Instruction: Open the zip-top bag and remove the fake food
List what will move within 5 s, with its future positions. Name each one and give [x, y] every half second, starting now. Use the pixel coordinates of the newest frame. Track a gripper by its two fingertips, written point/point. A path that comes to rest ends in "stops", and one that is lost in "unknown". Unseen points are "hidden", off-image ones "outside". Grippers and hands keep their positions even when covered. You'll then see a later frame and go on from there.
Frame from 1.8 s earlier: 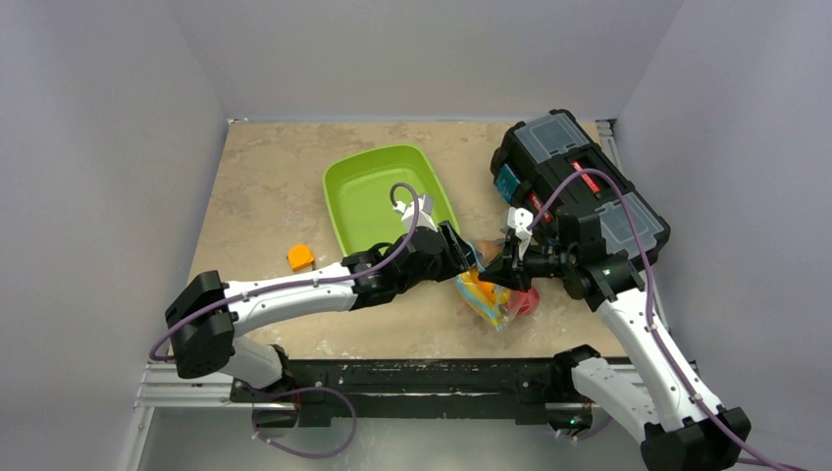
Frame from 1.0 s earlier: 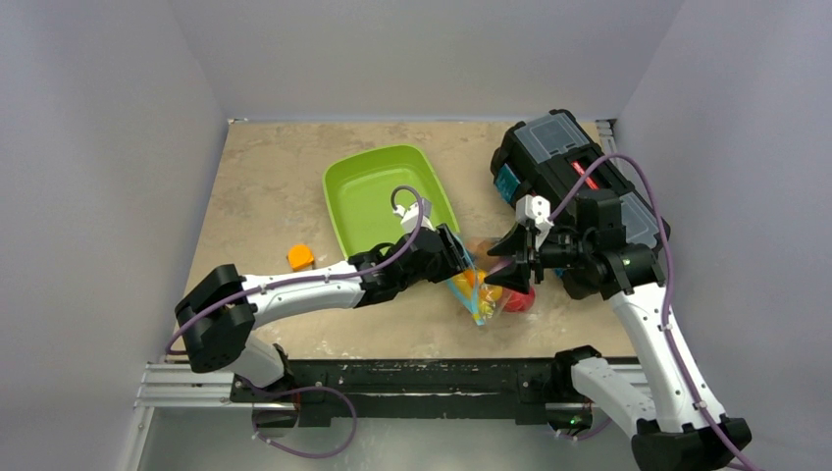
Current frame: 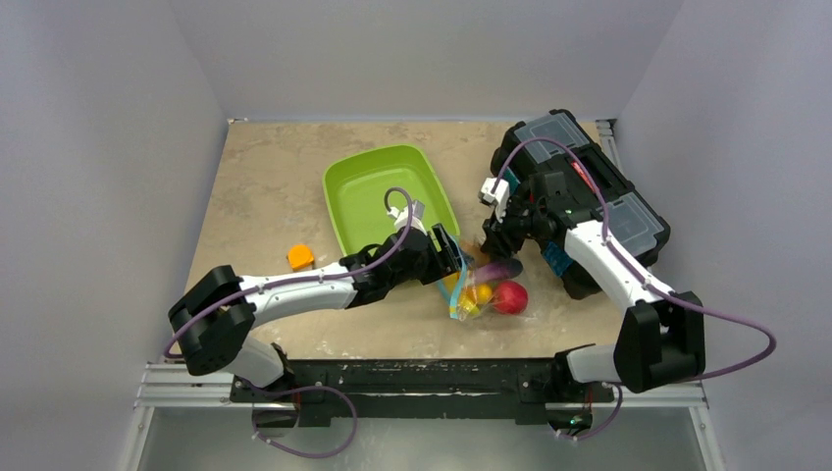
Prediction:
clear zip-top bag with blue seal: [485, 284] [485, 285] [490, 290] [494, 293] [503, 297] [513, 303] [521, 307] stops
purple toy eggplant: [495, 272] [495, 276] [499, 282] [502, 286] [507, 289] [518, 294] [524, 297] stops
brown toy potato: [476, 255] [473, 256] [478, 263] [484, 265] [490, 267] [495, 272] [504, 277] [508, 277] stops
red toy apple: [510, 298] [510, 303] [519, 307] [523, 310] [533, 310] [542, 311] [546, 310] stops
yellow toy banana: [464, 295] [464, 302] [473, 307] [479, 310] [488, 311] [500, 315] [510, 317] stops
orange toy fruit: [478, 293] [481, 300] [487, 304] [491, 308] [501, 308] [511, 312] [517, 315] stops
robot's left gripper: [454, 267]/[471, 260] [453, 284]/[470, 280] [463, 292]/[477, 292] [471, 301]/[483, 302] [474, 301]/[488, 308] [489, 298]/[500, 313] [498, 302]/[507, 322] [497, 303]/[507, 324] [498, 303]/[508, 325] [496, 296]/[508, 317] [497, 292]/[510, 313]
robot's right gripper: [483, 248]/[487, 238] [487, 261]/[490, 247] [496, 297]/[497, 281] [496, 298]/[497, 284] [497, 295]/[499, 283] [512, 307]/[511, 289] [508, 311]/[506, 293] [496, 288]/[500, 268] [489, 280]/[501, 258] [482, 288]/[493, 265] [480, 285]/[493, 261]

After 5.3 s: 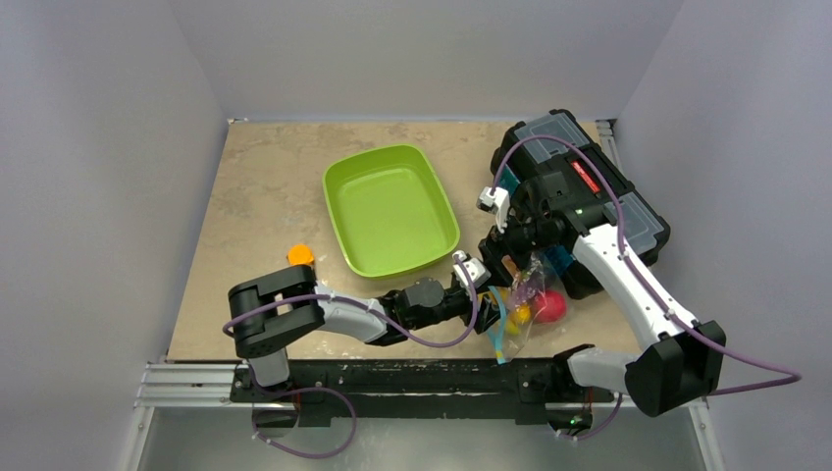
robot's left gripper: [495, 288]/[509, 309] [495, 284]/[510, 306] [496, 285]/[510, 306] [500, 284]/[513, 306] [498, 297]/[508, 313] [487, 299]/[496, 316] [508, 307]/[514, 319] [508, 315]/[515, 325] [517, 315]/[525, 325] [518, 313]/[529, 325] [521, 317]/[523, 320]
robot's right gripper: [479, 283]/[491, 259] [477, 287]/[489, 263] [488, 284]/[499, 263] [498, 271]/[498, 271] [497, 273]/[497, 273] [500, 274]/[500, 274] [499, 278]/[499, 278] [500, 276]/[500, 276] stops

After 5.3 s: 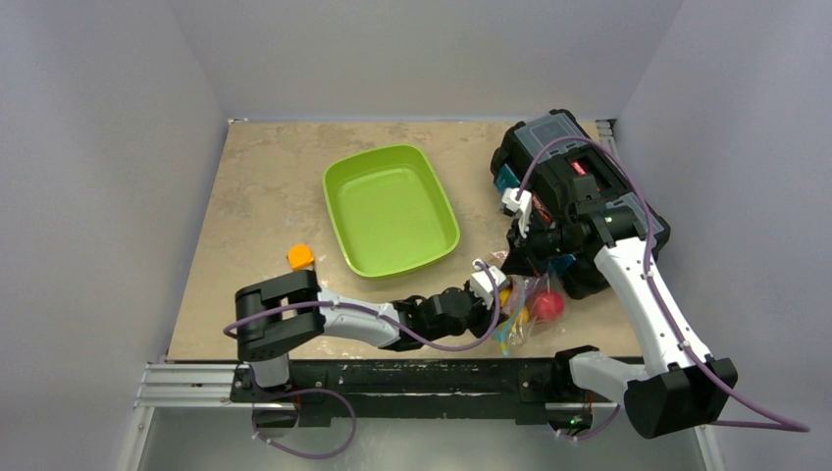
purple toy eggplant: [523, 293] [503, 289] [493, 295] [482, 301] [460, 296] [421, 267] [402, 226] [395, 216] [396, 222] [395, 234] [395, 234]
yellow toy banana: [508, 310] [495, 310] stops
robot's left gripper: [505, 311]/[508, 314] [484, 303]/[486, 306] [472, 307]/[475, 310] [449, 315]/[452, 319] [424, 322]/[426, 325] [395, 280]/[398, 282] [389, 245]/[393, 245] [388, 235]/[392, 235] [391, 234]/[395, 233] [373, 231]/[404, 228] [385, 238]/[410, 240]

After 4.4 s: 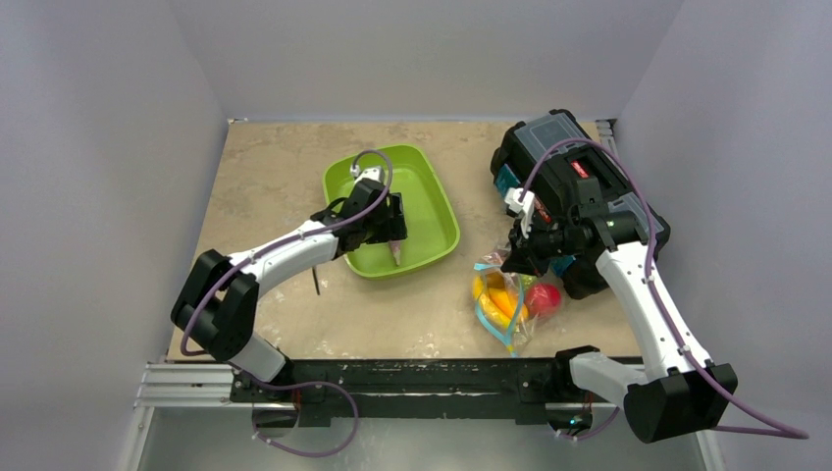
robot's left gripper: [377, 232]/[405, 229] [375, 231]/[402, 229] [436, 272]/[458, 286] [457, 292]/[481, 314] [450, 290]/[475, 307] [461, 288]/[482, 298] [474, 290]/[477, 290] [472, 289]/[472, 289] [471, 286]/[471, 286] [452, 283]/[459, 285] [477, 275]/[490, 281]
robot's right gripper: [502, 268]/[502, 268] [502, 268]/[502, 268] [502, 268]/[502, 268] [501, 266]/[501, 266] [492, 259]/[492, 259] [487, 251]/[487, 251] [491, 258]/[491, 258] [493, 262]/[496, 256] [496, 267]/[498, 263] stops

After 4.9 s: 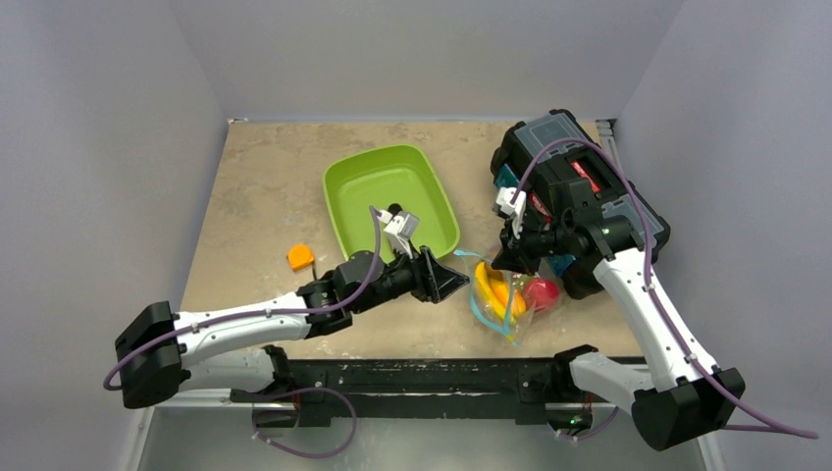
clear zip-top bag with blue seal: [510, 294] [508, 290] [506, 287] [504, 282] [502, 279] [501, 276] [500, 273] [499, 270] [498, 268] [496, 268] [489, 271]
brown toy potato: [498, 271] [496, 268] [495, 265] hidden hidden hidden hidden hidden hidden hidden [476, 265]
red toy apple: [542, 294] [538, 295] [535, 295] [530, 295] [527, 295] [523, 294] [519, 292] [515, 292] [512, 291] [511, 291] [504, 297]
yellow toy banana: [490, 294] [489, 293] [487, 292] [485, 291] [483, 289] [481, 287] [479, 285] [478, 283] [477, 281] [475, 280] [465, 281]
orange toy fruit: [507, 295] [504, 294] [501, 292] [497, 290] [494, 286] [491, 283] [490, 281] [488, 281] [487, 281] [484, 280] [476, 279]
robot's left gripper: [456, 272]/[468, 278] [485, 282]/[498, 286] [488, 274]/[502, 276] [482, 265]/[499, 264] [483, 258]/[499, 254] [484, 251]/[503, 244] [483, 251]/[501, 241] [484, 246]/[502, 235] [487, 245]/[507, 233] [492, 243]/[502, 237] [480, 241]/[496, 236]
robot's right gripper: [492, 265]/[492, 265] [491, 262]/[491, 262] [490, 260]/[490, 260] [492, 253]/[492, 253] [495, 250]/[495, 250] [495, 246]/[495, 246] [498, 243]/[498, 243] stops

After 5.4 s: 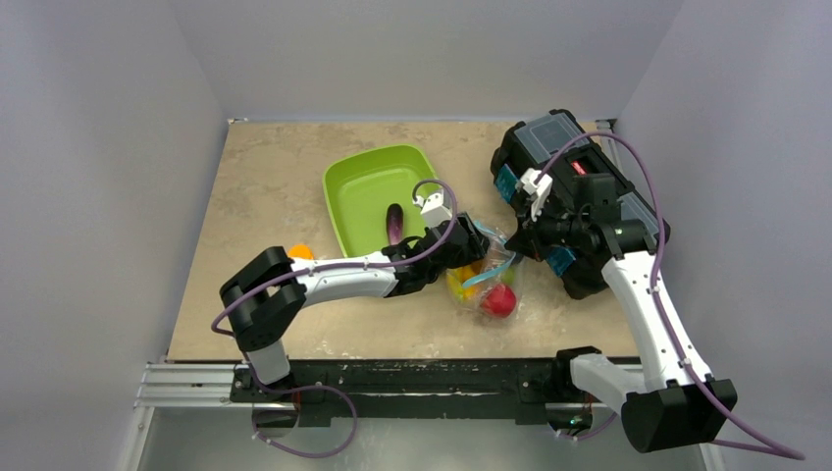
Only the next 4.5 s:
brown toy potato: [473, 267] [469, 268] [469, 268] [469, 267] [468, 267] [466, 266] [467, 264] [466, 266] [460, 261] [454, 254]
robot's left gripper: [471, 245]/[488, 240] [463, 252]/[480, 248] [462, 254]/[478, 248] [459, 257]/[479, 250] [461, 259]/[479, 252] [461, 258]/[477, 253] [457, 252]/[473, 249] [461, 254]/[475, 251] [456, 249]/[470, 246] [439, 233]/[451, 228]
robot's right gripper: [506, 245]/[506, 245] [506, 252]/[506, 252] stops

